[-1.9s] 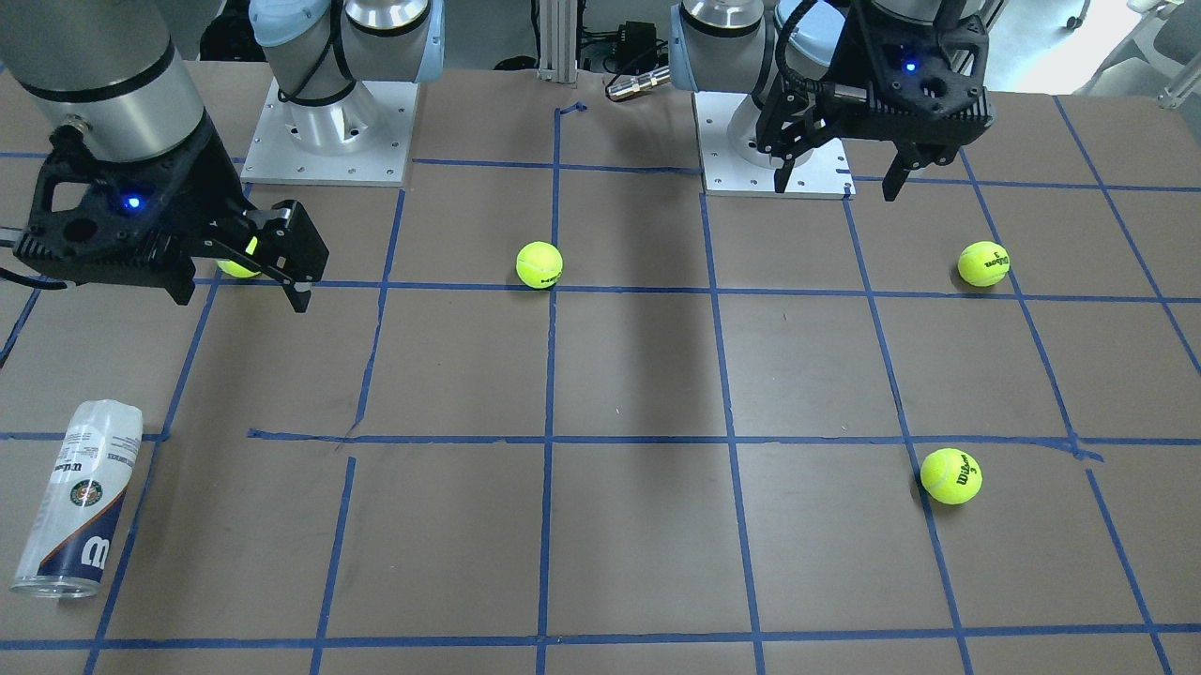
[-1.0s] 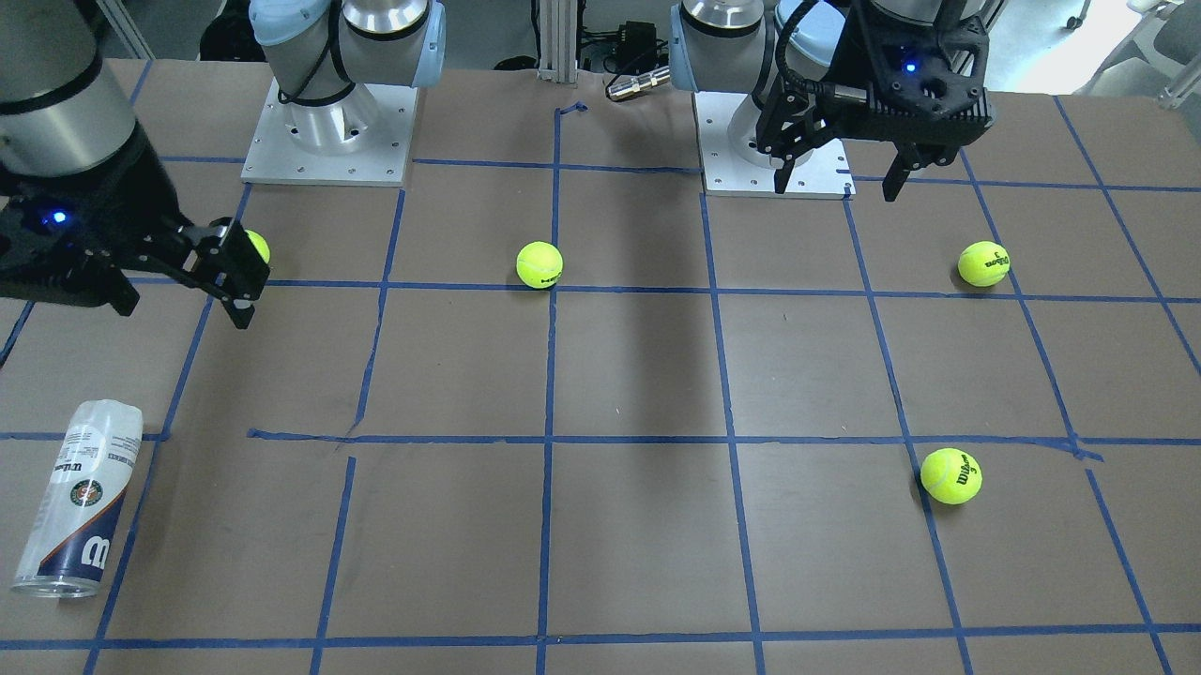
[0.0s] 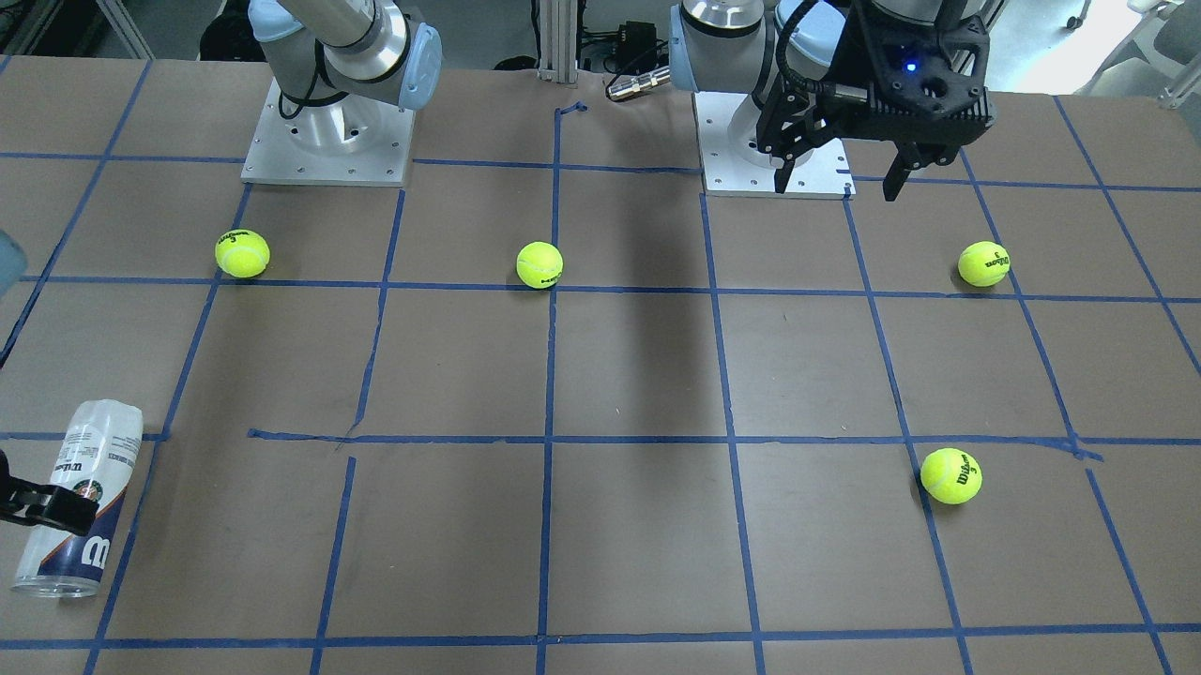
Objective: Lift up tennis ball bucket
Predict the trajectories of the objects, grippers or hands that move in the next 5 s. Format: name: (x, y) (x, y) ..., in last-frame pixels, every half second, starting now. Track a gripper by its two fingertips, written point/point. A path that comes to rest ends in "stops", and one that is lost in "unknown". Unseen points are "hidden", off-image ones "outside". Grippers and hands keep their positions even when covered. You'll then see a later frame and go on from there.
clear tennis ball can with white and blue label: (79, 499) (79, 499) (79, 499) (79, 499) (79, 499) (79, 499) (127, 493) (190, 485) (296, 475) (410, 465) (516, 454)
robot's right gripper: (75, 537)/outside (81, 566)/outside (104, 570)/(22, 571) (116, 570)/(34, 577) (109, 572)/(42, 578) (103, 574)/(36, 580) (121, 584)/(49, 594) (215, 563)/(140, 577) (373, 533)/(303, 544) (506, 501)/(441, 507) (564, 508)/(504, 525)

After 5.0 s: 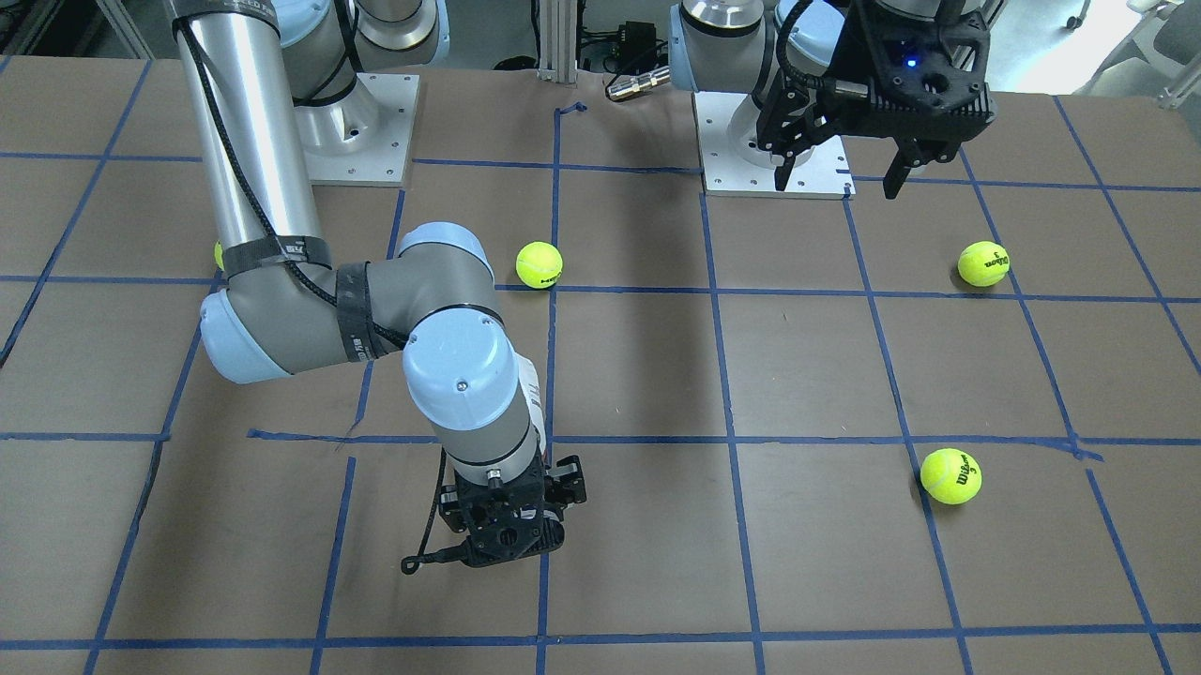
clear tennis ball can with white and blue label: (512, 456) (553, 435) (575, 422) (585, 413) (595, 404) (603, 412) (612, 414) (622, 414) (632, 414) stops
robot's left gripper: (882, 194)/(783, 187) (883, 193)/(783, 186) (883, 193)/(784, 187) (883, 193)/(784, 187) (883, 193)/(784, 187) (883, 193)/(784, 187) (883, 193)/(784, 187) (883, 193)/(784, 187) (882, 197)/(782, 190) (860, 240)/(766, 232) (784, 321)/(704, 306)
robot's right gripper: (558, 510)/(497, 524) (631, 468)/(584, 503) (654, 427)/(627, 472) (655, 410)/(640, 458) (671, 393)/(668, 439) (672, 389)/(681, 434) (674, 387)/(684, 433) (694, 370)/(705, 427) (691, 373)/(700, 434) (634, 395)/(627, 465) (524, 381)/(491, 457)

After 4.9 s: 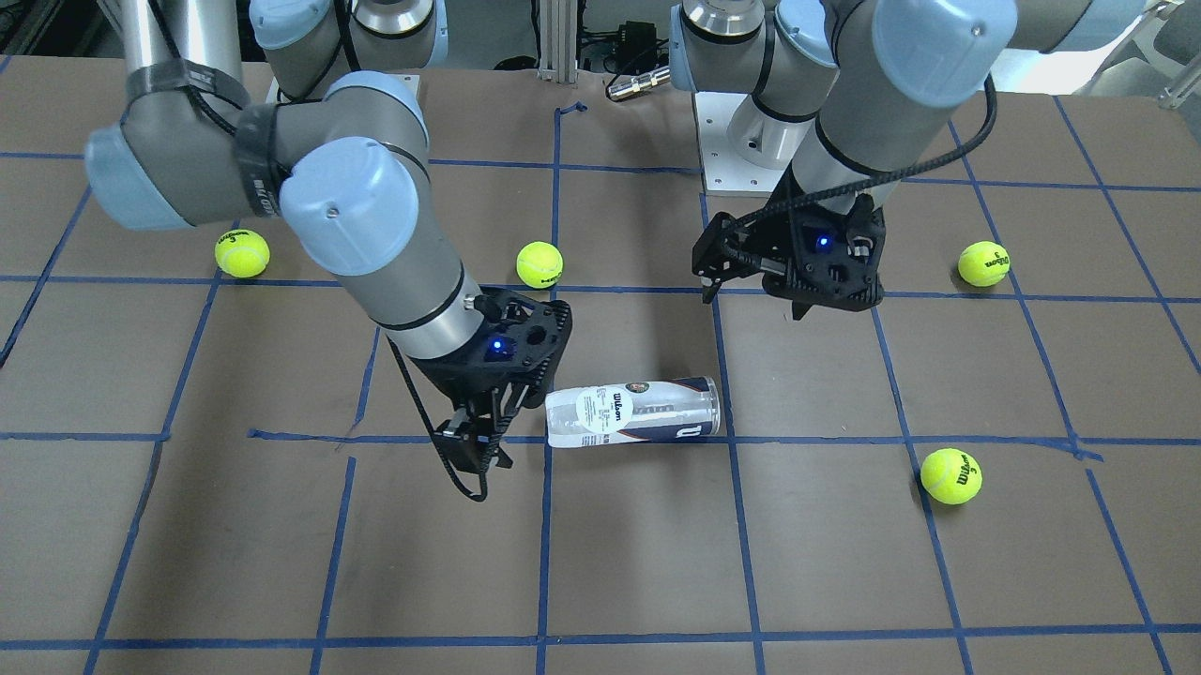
robot's left gripper: (791, 314)/(709, 299) (757, 379)/(690, 358) (761, 423)/(706, 402) (732, 420)/(685, 401) (703, 410)/(664, 393) (710, 410)/(673, 394) (701, 395)/(668, 384) (703, 388)/(672, 379) (689, 380)/(663, 373) (674, 380)/(671, 379) (682, 384)/(679, 384)
robot's right gripper: (537, 382)/(508, 457) (441, 314)/(371, 376) (411, 250)/(319, 287) (351, 247)/(254, 267) (333, 254)/(237, 267) (330, 256)/(234, 263) (329, 252)/(233, 259) (324, 251)/(227, 254) (322, 245)/(224, 244) (336, 238)/(237, 236) (339, 240)/(241, 240)

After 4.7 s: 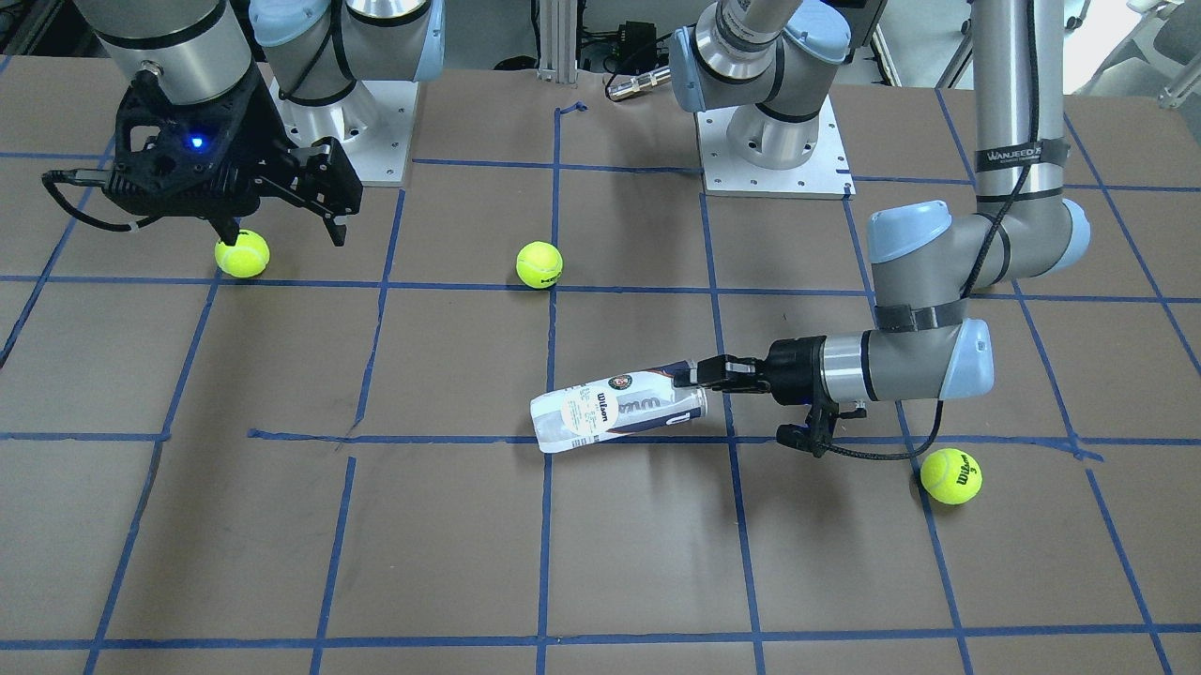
clear tennis ball can with white and blue label: (617, 407) (631, 417) (645, 427) (662, 447) (676, 482) (672, 496) (677, 499) (682, 502) (695, 501) (710, 499) (711, 499)
robot's left gripper: (676, 380)/(673, 379) (683, 386)/(680, 385) (652, 359)/(652, 359) (675, 388)/(675, 388) (676, 433)/(676, 433) (659, 445)/(659, 445) (666, 464)/(666, 464) (662, 461)/(662, 461) (681, 445)/(648, 445) (720, 431)/(629, 430) (740, 406)/(643, 402)

